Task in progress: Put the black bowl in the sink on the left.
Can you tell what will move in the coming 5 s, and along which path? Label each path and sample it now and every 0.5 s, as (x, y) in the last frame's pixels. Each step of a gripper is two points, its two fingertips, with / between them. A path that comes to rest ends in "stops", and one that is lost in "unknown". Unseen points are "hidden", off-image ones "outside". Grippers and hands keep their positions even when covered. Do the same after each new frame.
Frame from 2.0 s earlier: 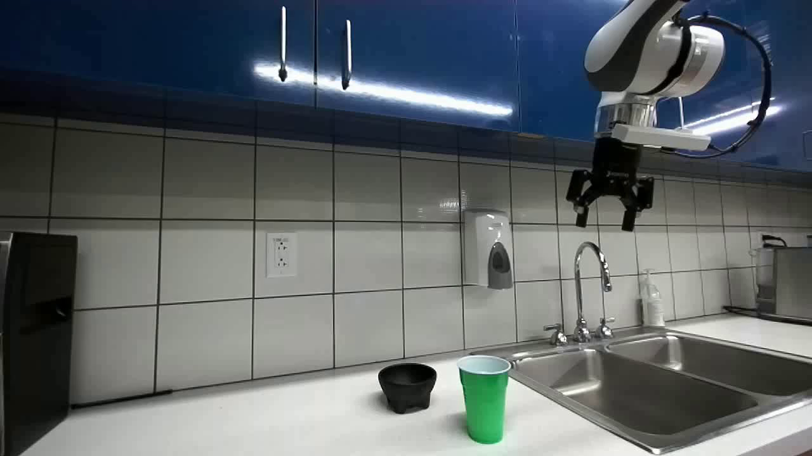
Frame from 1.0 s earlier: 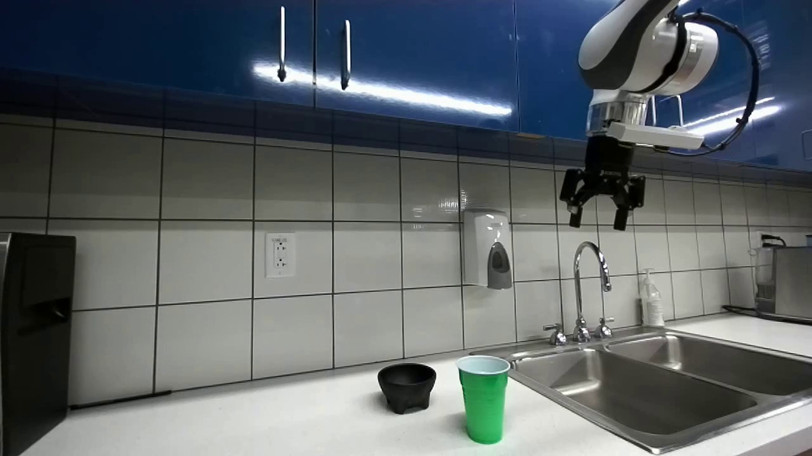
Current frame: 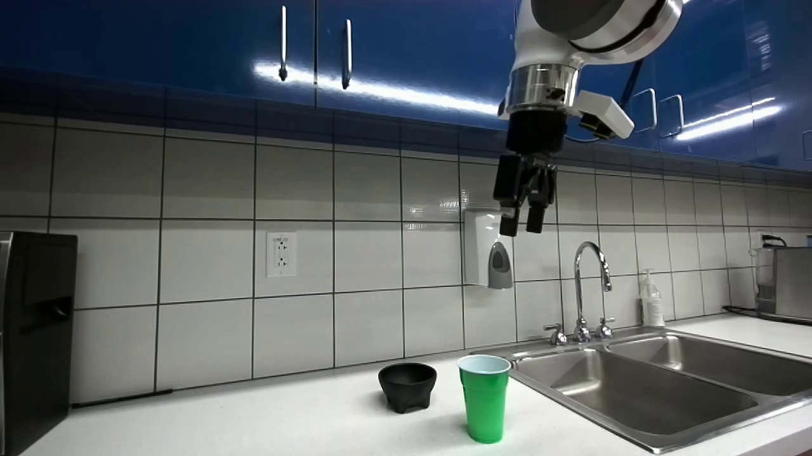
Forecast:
gripper: (531, 232)/(510, 236) (489, 249)/(473, 258) (456, 277)/(440, 293) (432, 303)/(415, 322) (413, 316)/(396, 337) (409, 328)/(391, 348) (412, 339)/(393, 359) (413, 349)/(393, 368) (412, 359)/(392, 378) (415, 368)/(394, 389) (413, 373)/(393, 393)

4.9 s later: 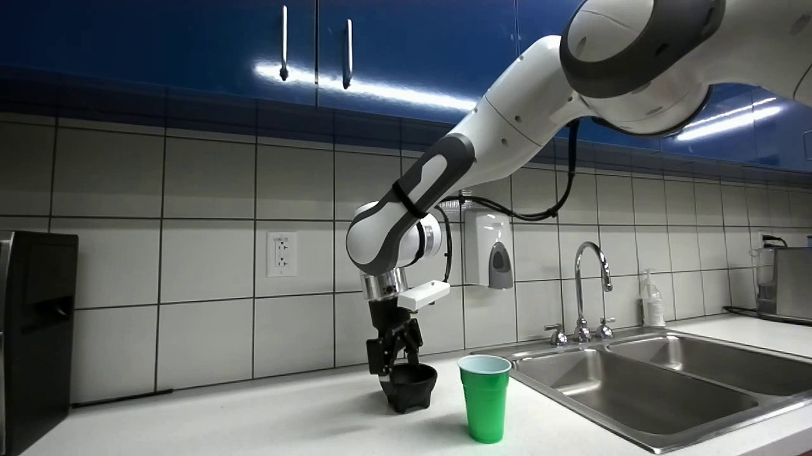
black bowl: (407, 386) (408, 386) (414, 384) (413, 384) (399, 364) (411, 348) (427, 334) (443, 319) (480, 318) (518, 319) (555, 320)
gripper: (414, 373)/(393, 392) (409, 381)/(397, 393) (402, 384)/(401, 386) (400, 385)/(398, 386) (386, 367)/(384, 368) (381, 341)/(380, 342) (399, 328)/(397, 329) (428, 318)/(427, 319) (468, 313)/(466, 314) (504, 313)/(502, 313) (539, 315)/(537, 316)

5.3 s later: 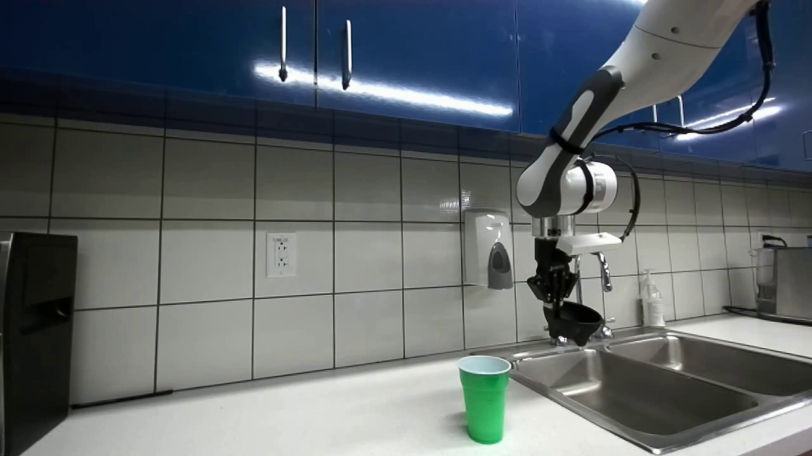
black bowl: (572, 323) (600, 329) (623, 346) (628, 365) (634, 384) (639, 402) (644, 418) (647, 431) (646, 440) stops
gripper: (554, 317)/(552, 318) (581, 323)/(579, 324) (602, 339)/(600, 339) (606, 358)/(604, 358) (612, 378)/(609, 379) (619, 395)/(616, 396) (623, 413)/(621, 413) (627, 426)/(624, 426) (630, 432)/(626, 433) (638, 425)/(615, 430) (637, 413)/(606, 420)

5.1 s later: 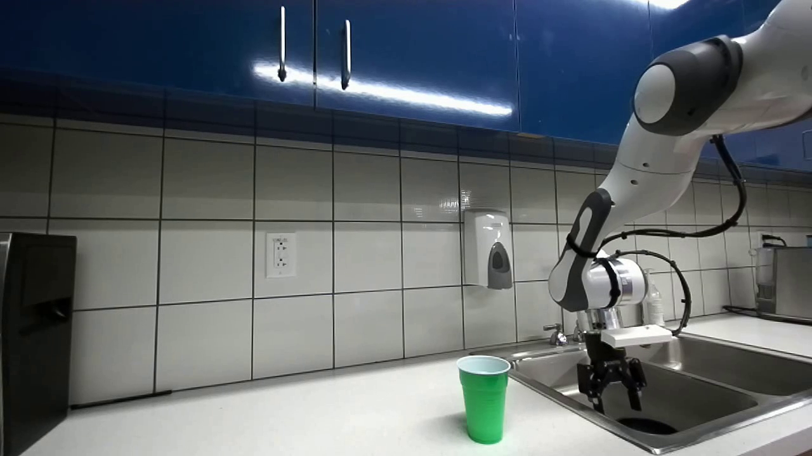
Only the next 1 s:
gripper: (635, 410)/(604, 417) (618, 386)/(588, 393) (596, 351)/(568, 357)

